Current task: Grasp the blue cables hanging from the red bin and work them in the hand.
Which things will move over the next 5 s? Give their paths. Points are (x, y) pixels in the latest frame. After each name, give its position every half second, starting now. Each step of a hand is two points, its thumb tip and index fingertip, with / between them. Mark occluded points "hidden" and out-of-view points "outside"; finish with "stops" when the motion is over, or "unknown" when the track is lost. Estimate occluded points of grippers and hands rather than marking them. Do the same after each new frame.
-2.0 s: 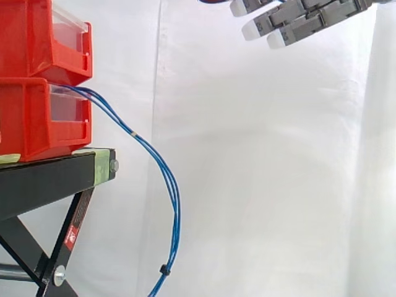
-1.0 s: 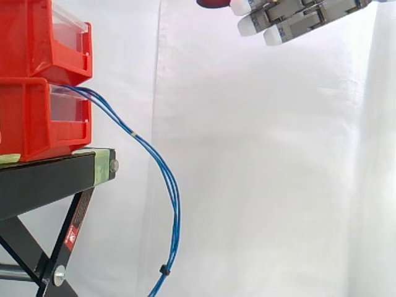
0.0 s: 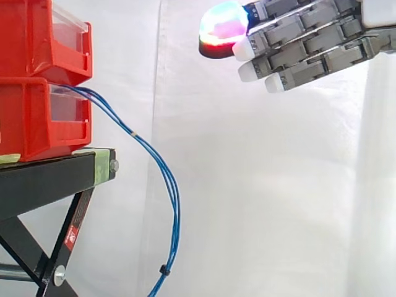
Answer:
blue cable bundle: (167, 175) (167, 175) (166, 176) (165, 177) (167, 176) (171, 174) (179, 172) (210, 150) (217, 137) stops
five-fingered robot hand: (311, 0)/(206, 27) (329, 16)/(226, 103) (286, 80)/(201, 160) (247, 130)/(176, 197) (227, 150)/(163, 210) (203, 155)/(143, 214) (178, 150)/(116, 213) (181, 115)/(113, 188) (189, 97)/(128, 177) (188, 92)/(130, 178) (187, 92)/(131, 179)

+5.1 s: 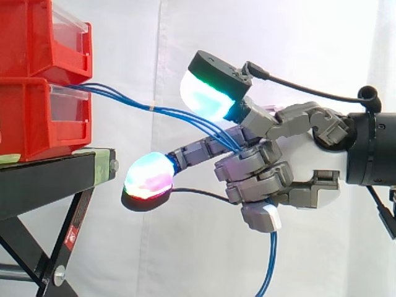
blue cable bundle: (219, 136) (219, 136) (219, 136) (219, 136) (219, 136) (219, 136) (219, 136) (219, 136) (219, 136) (225, 142) (230, 150)
five-fingered robot hand: (187, 92)/(131, 179) (187, 92)/(131, 179) (187, 92)/(131, 179) (187, 92)/(131, 179) (187, 92)/(131, 179) (187, 92)/(131, 179) (187, 92)/(131, 179) (187, 92)/(131, 179) (187, 92)/(131, 179) (190, 111)/(139, 197) (184, 127)/(143, 212)

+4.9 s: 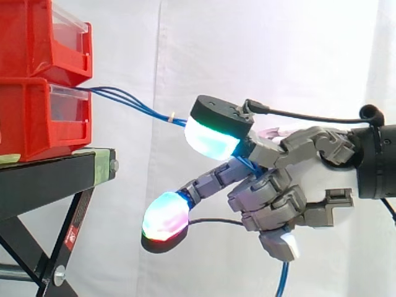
blue cable bundle: (232, 150) (220, 147) (226, 139) (233, 119) (239, 99) (243, 87) (239, 87) (236, 83) (233, 88) (229, 80) (231, 78)
five-fingered robot hand: (192, 136)/(150, 222) (148, 92)/(115, 176) (144, 73)/(119, 160) (163, 61)/(145, 134) (183, 49)/(171, 108) (194, 43)/(188, 92) (185, 58)/(195, 90) (178, 61)/(192, 85) (171, 70)/(186, 91) (164, 62)/(178, 82) (165, 60)/(179, 80)

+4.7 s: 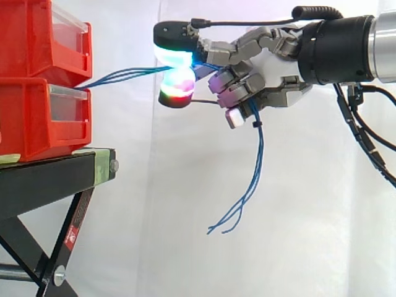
blue cable bundle: (226, 75) (233, 80) (238, 83) (235, 81) (230, 58) (231, 60) (229, 60) (229, 60) (228, 59) (226, 54) (226, 53)
five-fingered robot hand: (161, 57)/(174, 77) (168, 62)/(182, 83) (172, 67)/(187, 87) (166, 69)/(182, 85) (154, 32)/(170, 53) (150, 31)/(168, 55) (146, 36)/(164, 56) (147, 36)/(163, 56) (146, 41)/(161, 59) (143, 31)/(157, 49) (139, 27)/(153, 47)

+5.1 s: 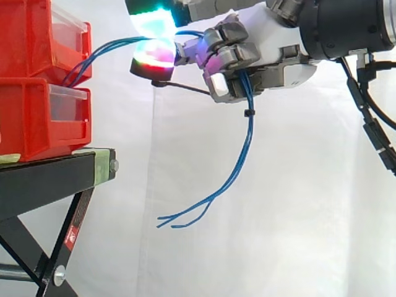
blue cable bundle: (226, 53) (237, 51) (247, 50) (249, 52) (251, 54) (252, 52) (255, 53) (258, 55) stops
five-fingered robot hand: (139, 27)/(152, 47) (141, 35)/(140, 46) (144, 43)/(129, 45) (146, 32)/(135, 49) (148, 20)/(141, 53) (152, 16)/(152, 48) (156, 21)/(157, 49) (158, 32)/(159, 53) (158, 34)/(157, 55) (157, 34)/(154, 55) (155, 25)/(152, 54)

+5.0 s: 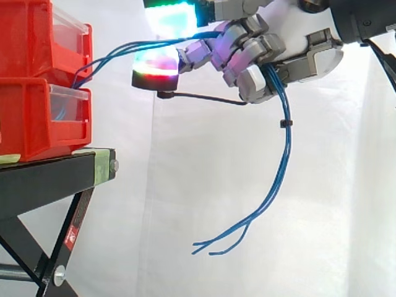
blue cable bundle: (260, 56) (262, 56) (261, 56) (262, 56) (261, 57) (260, 58) (261, 59) (262, 58) (255, 44) (247, 23) (247, 23)
five-fingered robot hand: (155, 25)/(152, 54) (164, 52)/(152, 65) (156, 26)/(153, 58) (160, 41)/(155, 62) (155, 20)/(155, 59) (155, 13)/(157, 55) (159, 20)/(164, 56) (163, 29)/(171, 58) (158, 19)/(164, 45) (150, 3)/(152, 25) (151, 0)/(151, 24)

